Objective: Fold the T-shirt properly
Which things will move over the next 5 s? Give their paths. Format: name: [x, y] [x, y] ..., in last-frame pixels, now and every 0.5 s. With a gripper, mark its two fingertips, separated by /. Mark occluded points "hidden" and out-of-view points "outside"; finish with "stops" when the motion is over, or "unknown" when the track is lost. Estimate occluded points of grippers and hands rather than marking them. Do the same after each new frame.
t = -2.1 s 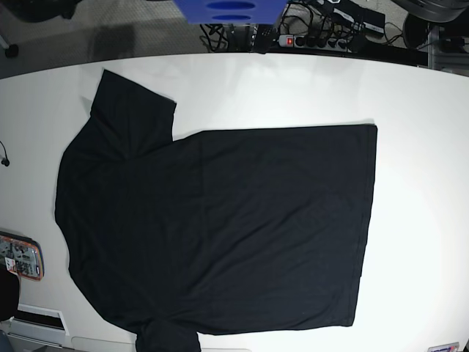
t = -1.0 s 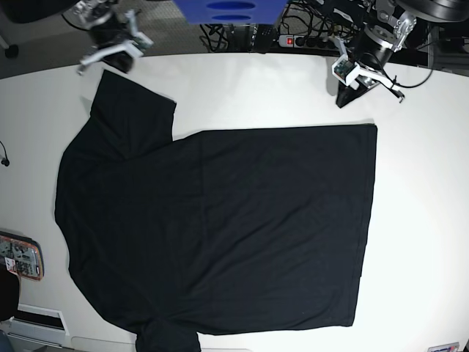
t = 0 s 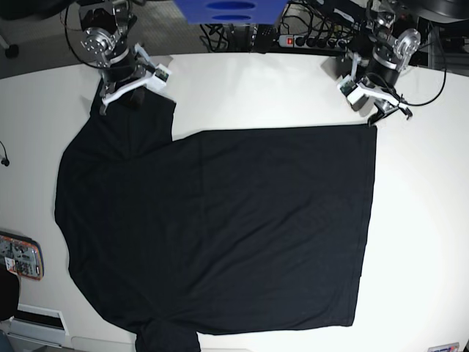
robot's right gripper: [119, 107]/[114, 115] [130, 73]/[124, 81] [126, 95]/[121, 103] [127, 86]/[121, 94] [103, 81]/[98, 88] [100, 92]/[94, 99] [108, 85]/[89, 107] [116, 83]/[95, 105] [127, 85]/[109, 105] [126, 90]/[125, 91] [131, 88]/[130, 89]

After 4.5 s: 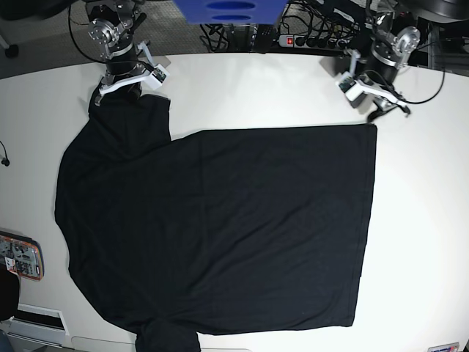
black T-shirt: [209, 221] [209, 221] [209, 221] [209, 221] [208, 220] [207, 220] [207, 223] [207, 233] [207, 246] [208, 251] [207, 252]
robot's left gripper: [365, 128]/[352, 114] [369, 131]/[360, 114] [365, 148]/[360, 131] [359, 138]/[359, 136] [349, 126]/[349, 125] [368, 147]/[368, 146] [379, 163]/[378, 162] [377, 180]/[377, 179] [378, 210]/[377, 209] [366, 213]/[366, 212] [370, 234]/[369, 233]
robot's right gripper: [126, 90]/[125, 91] [131, 88]/[130, 89] [131, 87]/[130, 88] [131, 88]/[131, 88] [133, 88]/[132, 88] [116, 91]/[116, 91] [106, 108]/[105, 109] [101, 144]/[100, 145] [91, 197]/[90, 198] [102, 231]/[101, 231] [104, 233]/[104, 233]

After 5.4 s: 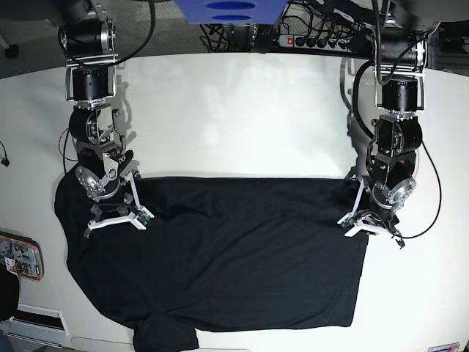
black T-shirt: [207, 253] [207, 253] [207, 253] [207, 253] [207, 254] [207, 254] [207, 254] [207, 254] [207, 254] [211, 251] [218, 245]
robot's left gripper: [367, 237]/[366, 236] [359, 232]/[359, 231] [359, 232]/[359, 231] [359, 232]/[359, 231] [359, 228]/[358, 227] [359, 229]/[359, 228] [374, 254]/[367, 238] [384, 270]/[373, 252] [362, 250]/[338, 242] [347, 212]/[323, 208] [360, 197]/[338, 196]
robot's right gripper: [105, 222]/[105, 222] [109, 234]/[108, 234] [129, 245]/[128, 246] [123, 260]/[123, 261] [128, 256]/[127, 257] [125, 259]/[112, 278] [141, 259]/[128, 278] [122, 260]/[101, 272] [121, 255]/[96, 258] [135, 219]/[113, 222] [136, 201]/[114, 204]

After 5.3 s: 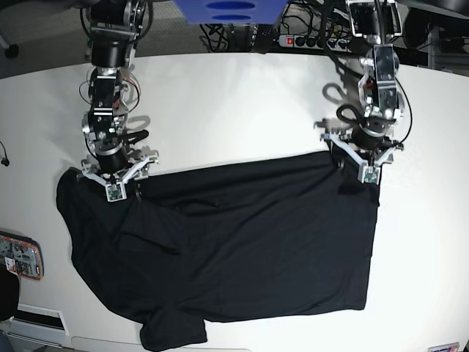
black T-shirt: [222, 242] [223, 242] [224, 243] [222, 242] [213, 231] [207, 224] stops
robot's left gripper: [366, 174]/[343, 172] [367, 172]/[343, 170] [372, 188]/[348, 187] [368, 174]/[344, 174] [398, 159]/[375, 161] [402, 157]/[378, 158] [354, 197]/[329, 195] [347, 167]/[323, 165] [347, 168]/[324, 165] [354, 167]/[331, 165] [385, 151]/[362, 152]
robot's right gripper: [132, 183]/[109, 186] [128, 182]/[106, 190] [125, 195]/[107, 210] [124, 180]/[103, 188] [104, 145]/[82, 153] [98, 129]/[76, 139] [96, 127]/[74, 137] [97, 129]/[73, 138] [88, 171]/[65, 178] [107, 171]/[85, 176] [108, 138]/[86, 144]

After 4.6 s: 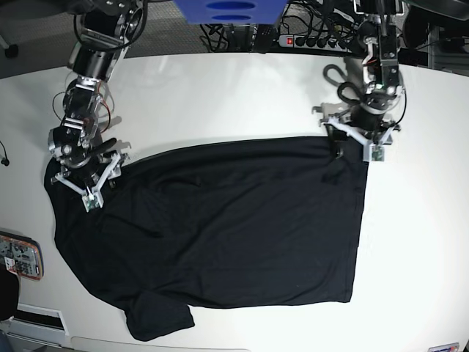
black T-shirt: [210, 226] [211, 224] [211, 224] [212, 225] [207, 221] [205, 219] [205, 218] [204, 210] stops
robot's left gripper: [364, 163]/[341, 162] [385, 150]/[362, 151] [390, 187]/[363, 187] [349, 181]/[325, 178] [367, 151]/[343, 150] [369, 176]/[344, 174] [357, 173]/[334, 171] [363, 139]/[340, 137] [364, 146]/[340, 142] [356, 171]/[332, 166] [354, 161]/[332, 156]
robot's right gripper: [105, 169]/[83, 175] [107, 133]/[85, 140] [85, 150]/[61, 157] [116, 181]/[94, 186] [119, 161]/[97, 166] [117, 153]/[94, 158] [117, 153]/[95, 158] [117, 136]/[95, 141] stops

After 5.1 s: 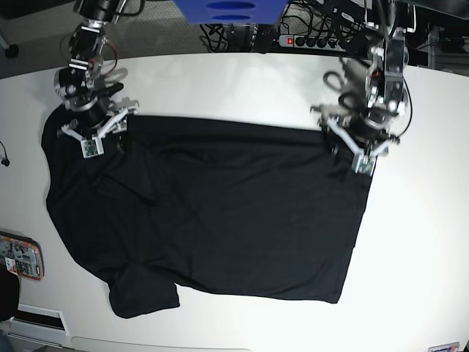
black T-shirt: [202, 208] [207, 194] [213, 179] [215, 167] [212, 161] [211, 160] [209, 157] [209, 157] [206, 155] [203, 152] [203, 152]
robot's left gripper: [358, 154]/[335, 149] [363, 141]/[340, 137] [374, 103]/[351, 99] [379, 92]/[355, 89] [381, 91]/[357, 87] [383, 89]/[358, 85] [383, 87]/[359, 83] [384, 98]/[360, 95] [385, 114]/[360, 110] [389, 129]/[363, 125] [390, 149]/[363, 145]
robot's right gripper: [119, 131]/[96, 136] [116, 130]/[93, 135] [116, 116]/[93, 123] [117, 101]/[94, 108] [112, 93]/[89, 101] [112, 89]/[88, 96] [111, 85]/[88, 93] [113, 84]/[89, 92] [108, 83]/[84, 91] [108, 98]/[85, 108] [106, 106]/[81, 115]

